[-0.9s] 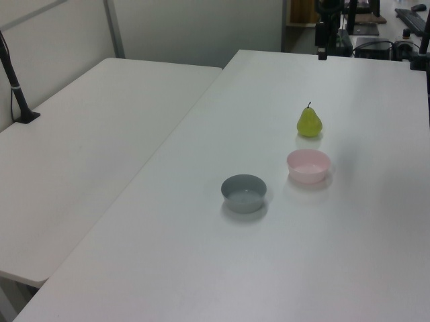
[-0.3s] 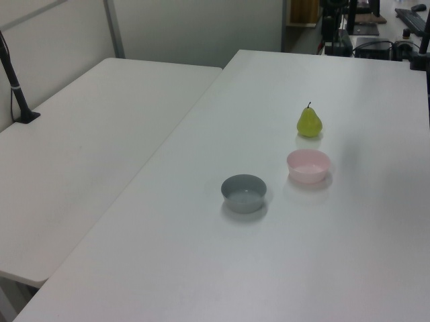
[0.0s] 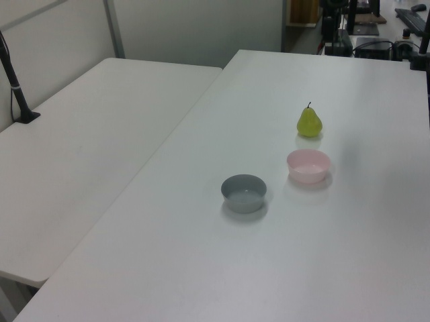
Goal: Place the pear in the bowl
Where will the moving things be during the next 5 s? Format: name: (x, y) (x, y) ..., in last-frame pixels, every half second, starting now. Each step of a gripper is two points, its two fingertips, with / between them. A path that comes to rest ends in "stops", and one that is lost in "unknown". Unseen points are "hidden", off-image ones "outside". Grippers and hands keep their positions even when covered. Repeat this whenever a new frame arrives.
green pear: (310, 123) (310, 123) (310, 123) (310, 123) (310, 123) (309, 120) (312, 93) (313, 82) (308, 106) (306, 134) (305, 158)
gripper: (334, 43)/(329, 54) (322, 58)/(317, 70) (308, 96)/(305, 110) (312, 109)/(313, 125) (312, 119)/(313, 132) (312, 117)/(313, 130) (315, 80)/(315, 92) (315, 76)/(316, 88) (306, 102)/(310, 116) (308, 128)/(313, 144) (306, 154)/(312, 170)

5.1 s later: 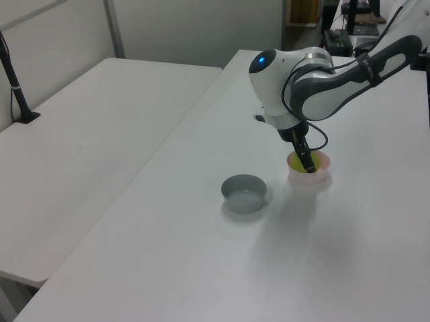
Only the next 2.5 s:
gripper: (306, 155)/(312, 171) (304, 150)/(312, 170) (301, 127)/(307, 147) (310, 78)/(311, 95) (331, 44)/(325, 58) unknown

